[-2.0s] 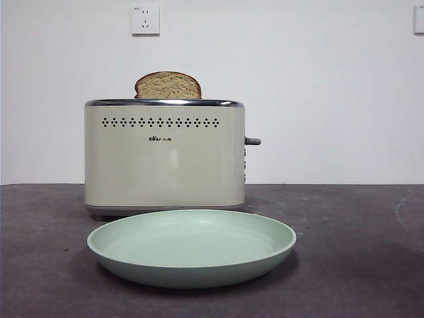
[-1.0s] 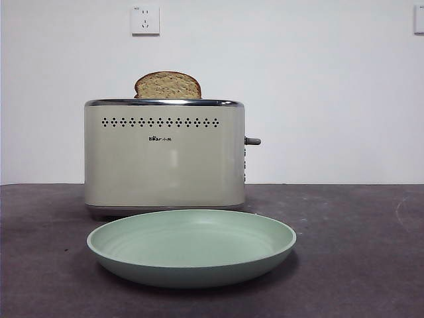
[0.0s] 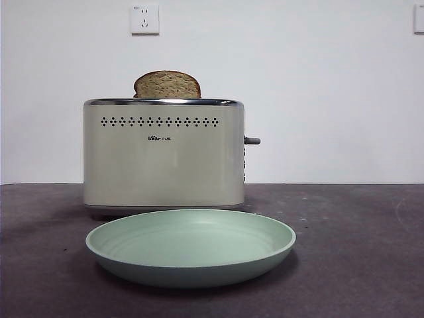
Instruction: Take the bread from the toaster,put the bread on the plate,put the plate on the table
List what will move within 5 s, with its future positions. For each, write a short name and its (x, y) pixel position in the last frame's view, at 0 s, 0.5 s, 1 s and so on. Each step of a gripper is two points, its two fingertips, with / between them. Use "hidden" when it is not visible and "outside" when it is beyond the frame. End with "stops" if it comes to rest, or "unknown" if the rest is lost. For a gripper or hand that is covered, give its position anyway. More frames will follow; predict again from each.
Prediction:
slice of bread: (167, 118) (167, 118) (167, 118) (164, 100) (164, 50) hidden hidden hidden hidden hidden hidden
pale green plate: (192, 248) (192, 248) (192, 248) (192, 248) (192, 248) (192, 248) (192, 248) (192, 248) (192, 248) (194, 248) (201, 247)
left gripper: outside (174, 70)/(159, 72) (173, 92)/(164, 91) (165, 76)/(161, 75) (162, 25)/(158, 25) outside outside outside outside outside outside
right gripper: outside outside outside outside outside (294, 107)/(318, 123) (288, 180)/(314, 192) (273, 202)/(299, 212) (262, 214)/(288, 226) (274, 226)/(281, 225) (276, 213)/(282, 211)

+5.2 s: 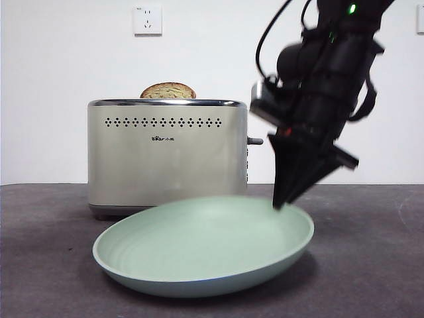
slice of bread: hidden (153, 1) (245, 43) (254, 91) (267, 125) (291, 187) (298, 227) (295, 231) stops
pale green plate: (203, 246) (213, 163) (254, 131) (257, 124) (272, 130) (296, 187) (304, 230) (301, 237) stops
left gripper: outside outside (231, 13)/(224, 25) (245, 41)/(218, 72) outside outside outside outside outside outside outside
right gripper: (276, 208)/(283, 206) (285, 131)/(291, 129) (322, 101)/(328, 99) (325, 93)/(331, 92) (334, 94)/(340, 92) (353, 150)/(359, 148) (357, 201)/(372, 203) (344, 134)/(371, 146) outside outside outside

